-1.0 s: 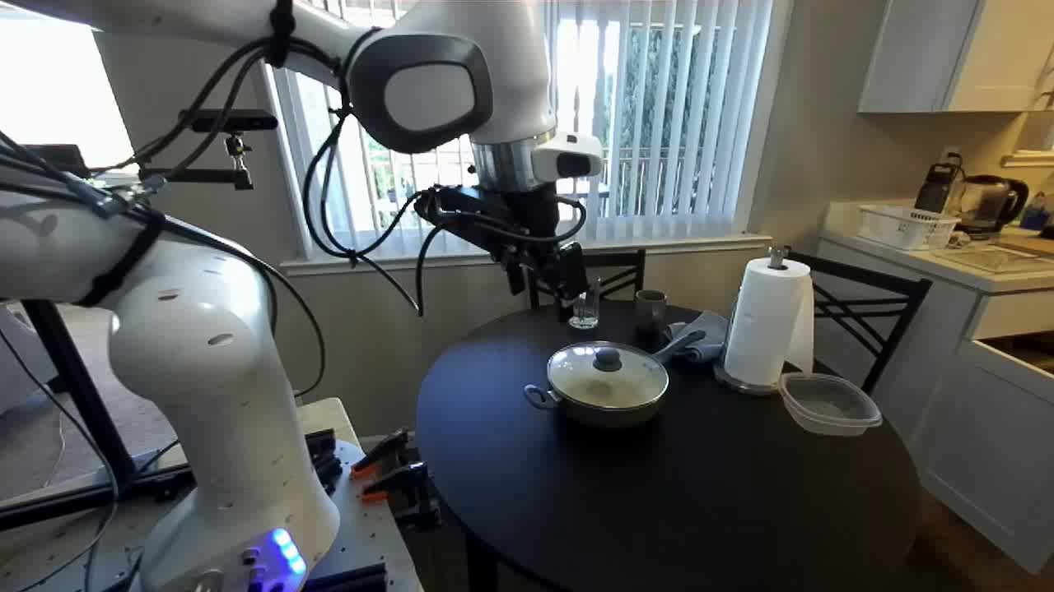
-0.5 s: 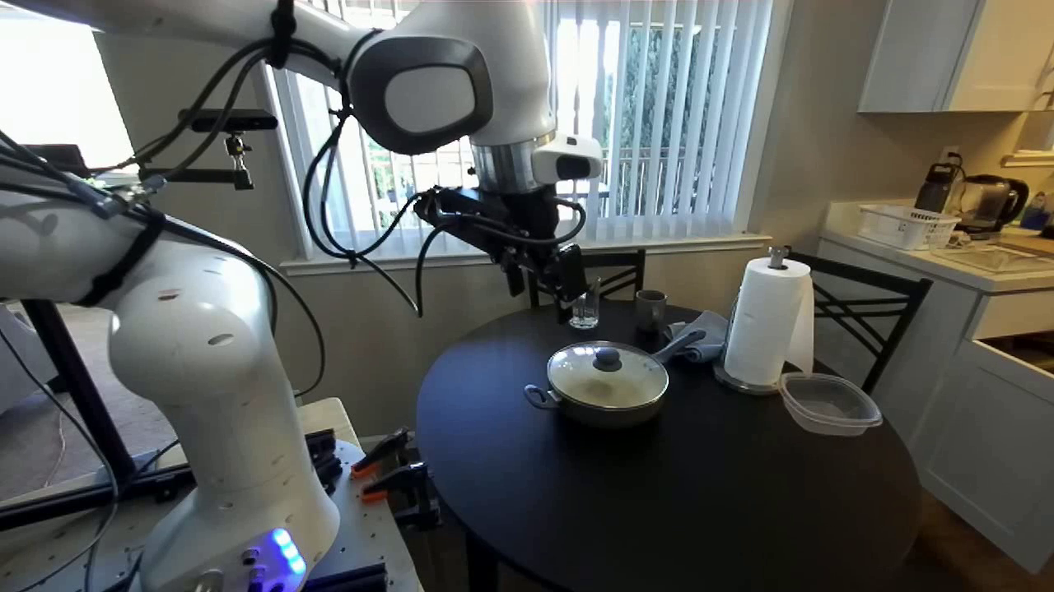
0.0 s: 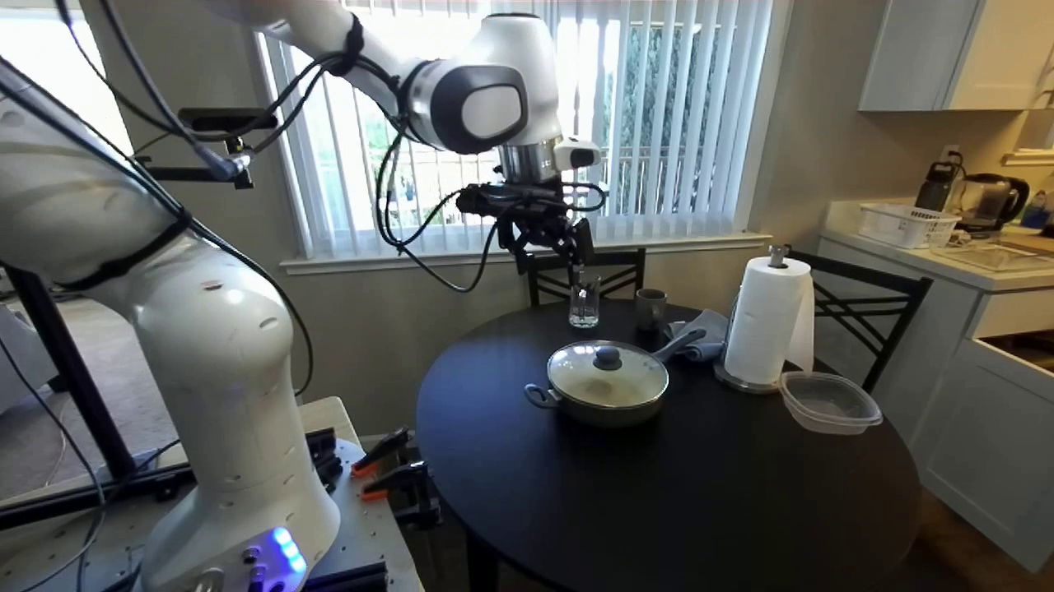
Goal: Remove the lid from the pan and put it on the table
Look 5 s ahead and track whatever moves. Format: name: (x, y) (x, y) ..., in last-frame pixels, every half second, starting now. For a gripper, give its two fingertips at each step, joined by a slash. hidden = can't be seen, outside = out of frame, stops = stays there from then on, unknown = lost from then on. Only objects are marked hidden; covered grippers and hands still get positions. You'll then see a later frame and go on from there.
gripper: (572, 285)/(526, 275) (588, 295)/(543, 290) (600, 304)/(558, 298) (602, 305)/(560, 299) (613, 326)/(577, 316) (629, 340)/(596, 327) (637, 341)/(607, 326) (629, 356)/(600, 339) (625, 364)/(597, 346) stops

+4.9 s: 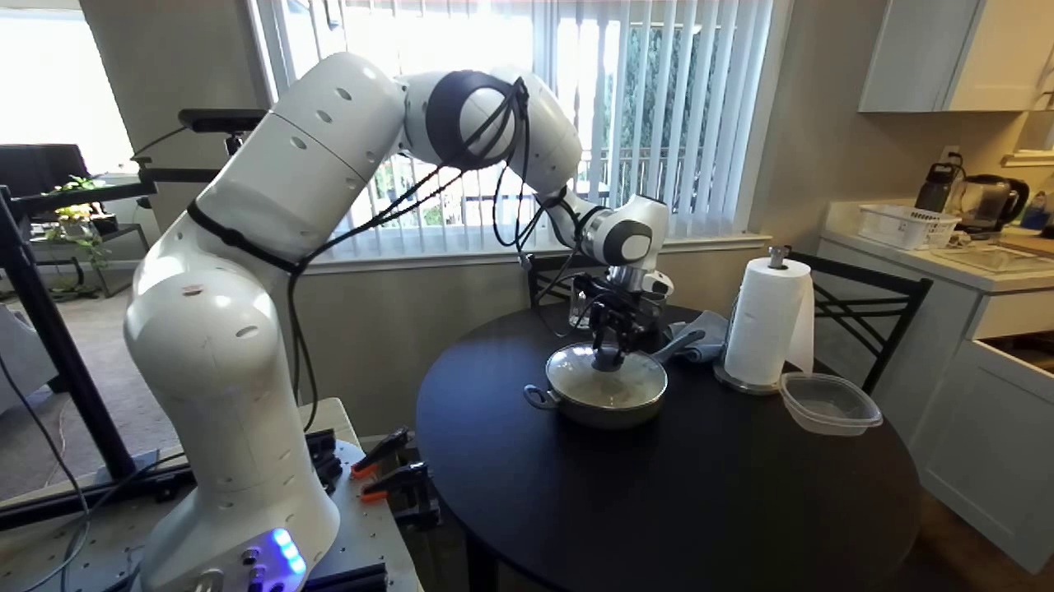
glass pan lid with dark knob: (606, 375) (606, 375) (606, 375) (606, 375) (608, 373) (611, 361) (624, 355) (644, 378) (643, 415) (643, 452) (654, 471)
gripper: (618, 364)/(598, 351) (620, 363)/(592, 344) (619, 369)/(593, 350) (616, 367)/(599, 355) (616, 364)/(600, 353) (618, 351)/(603, 340) (631, 341)/(617, 330) (651, 366)/(638, 351) (649, 407)/(639, 388) (645, 443)/(638, 420) (668, 474)/(662, 449)

